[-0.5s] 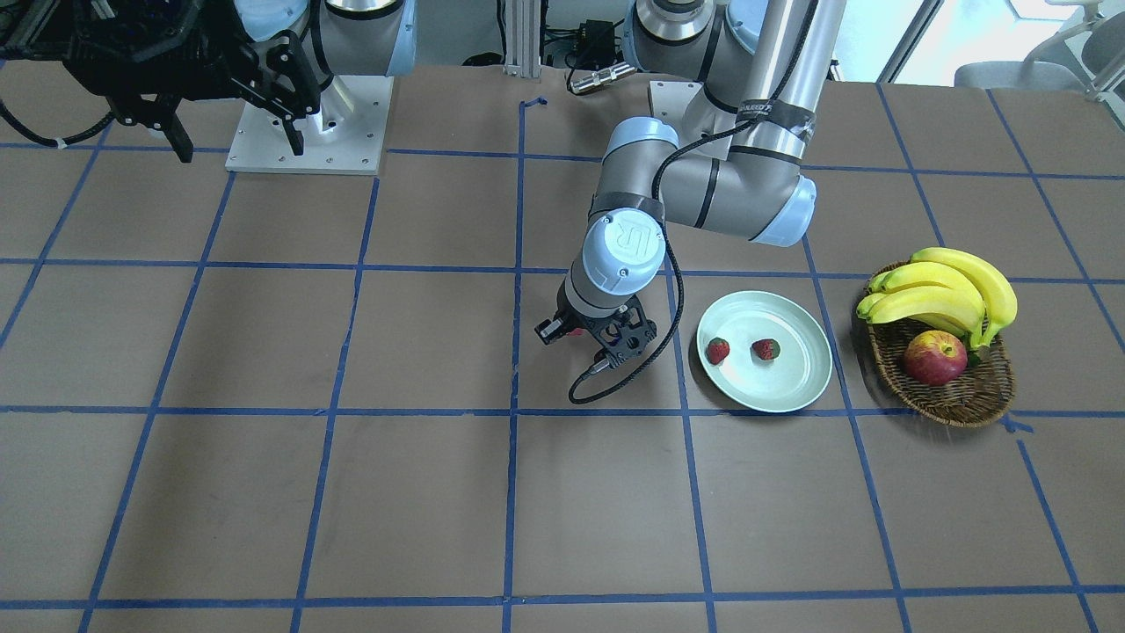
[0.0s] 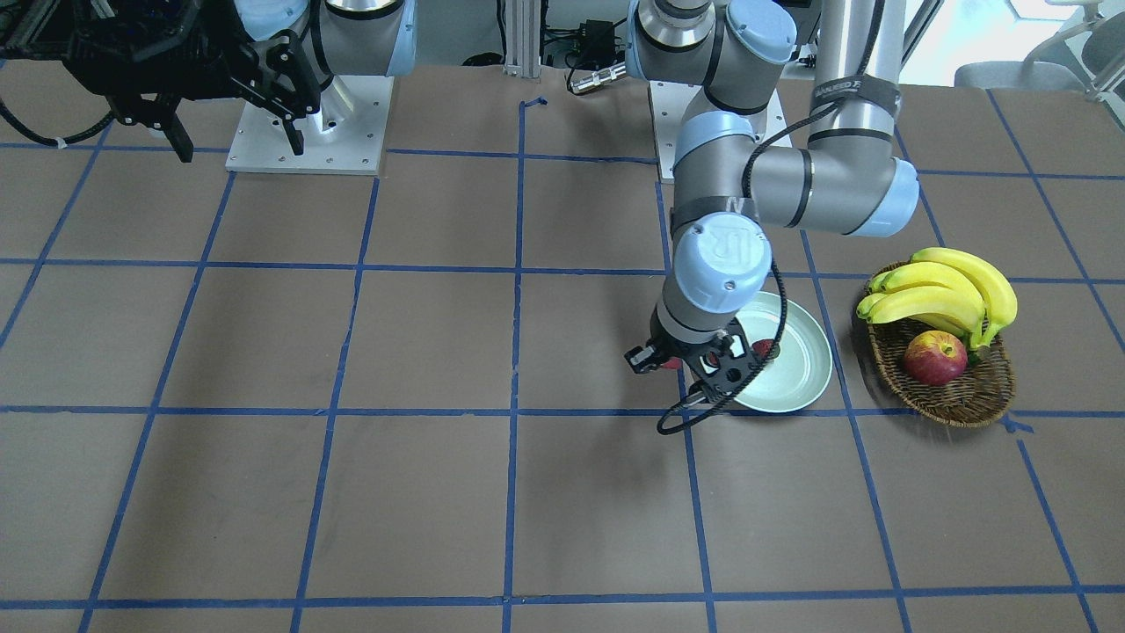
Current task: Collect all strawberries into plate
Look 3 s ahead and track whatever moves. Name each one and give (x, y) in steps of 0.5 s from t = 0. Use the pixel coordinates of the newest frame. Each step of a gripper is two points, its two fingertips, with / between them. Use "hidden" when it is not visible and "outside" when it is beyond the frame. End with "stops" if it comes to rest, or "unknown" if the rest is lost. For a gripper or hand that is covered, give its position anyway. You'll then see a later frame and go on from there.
red strawberry: (672, 362) (695, 360) (719, 358) (737, 357) stops
robot's left gripper: (667, 351)/(649, 362) (744, 353)/(725, 363) (763, 347)/(745, 355) (798, 349)/(751, 369) (818, 314)/(752, 335) (860, 240)/(780, 249) (846, 208)/(762, 210)

